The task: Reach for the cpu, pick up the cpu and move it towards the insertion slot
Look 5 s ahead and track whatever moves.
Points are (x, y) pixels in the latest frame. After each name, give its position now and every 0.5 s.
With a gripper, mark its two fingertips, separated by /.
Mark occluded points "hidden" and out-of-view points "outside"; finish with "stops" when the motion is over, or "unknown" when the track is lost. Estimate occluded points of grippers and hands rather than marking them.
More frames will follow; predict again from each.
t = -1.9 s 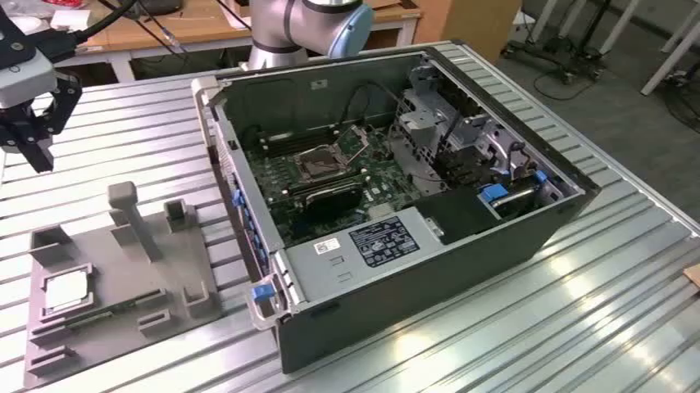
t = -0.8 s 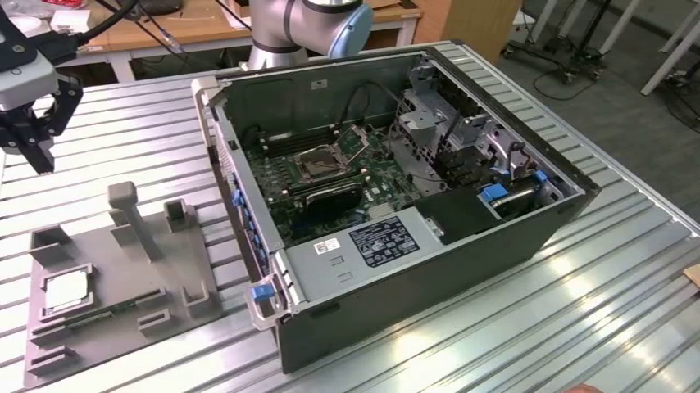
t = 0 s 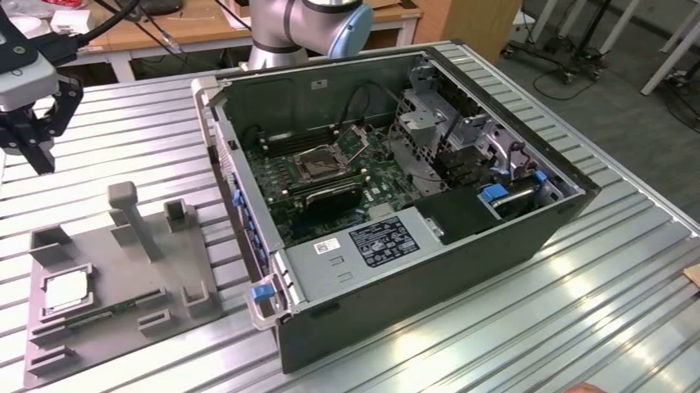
gripper: (63, 188)/(63, 188) (64, 189)/(63, 189) (64, 190)/(64, 190) (65, 191)/(65, 191) (66, 192)/(66, 192) (66, 193)/(66, 193) (67, 193)/(67, 193) (68, 194)/(67, 194) (69, 196)/(69, 196) (70, 198)/(70, 198) (71, 202)/(71, 202)

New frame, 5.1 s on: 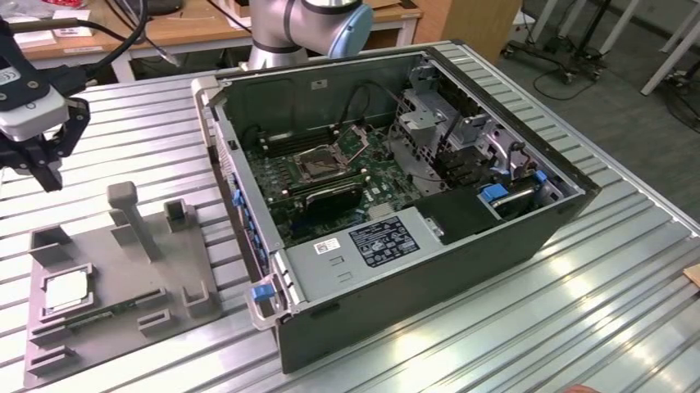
gripper: (71, 203)/(71, 203) (69, 207)/(69, 207) (70, 209)/(70, 209) (71, 210)/(71, 210) (71, 210)/(71, 211) (72, 212)/(72, 212) (74, 215)/(74, 215) stops

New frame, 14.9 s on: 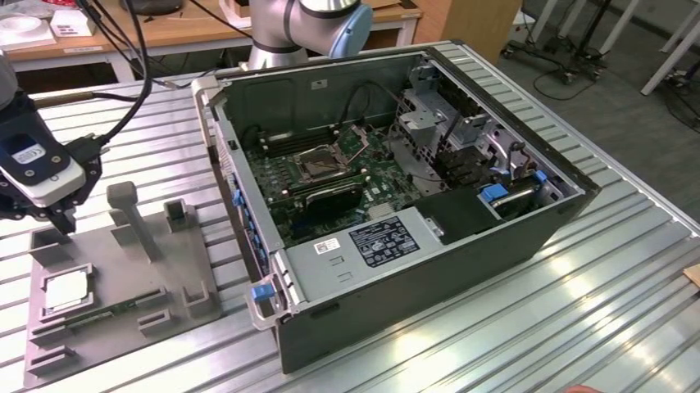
gripper: (85, 240)/(85, 240) (84, 242)/(84, 242) (85, 243)/(85, 243) (85, 244)/(85, 244) (85, 246)/(85, 246) (83, 248)/(83, 248) (80, 250)/(80, 250) (77, 253)/(77, 253) (74, 256)/(74, 256) stops

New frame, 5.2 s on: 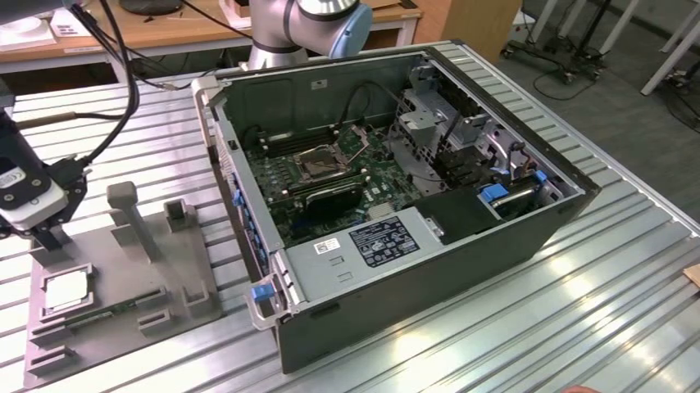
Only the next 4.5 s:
gripper: (72, 257)/(72, 257) (73, 258)/(73, 258) (73, 261)/(73, 261) (74, 264)/(74, 264) (75, 265)/(74, 266) (74, 266)/(74, 266) (72, 268)/(72, 268) (70, 273)/(70, 273) (70, 279)/(70, 279) (72, 284)/(72, 284)

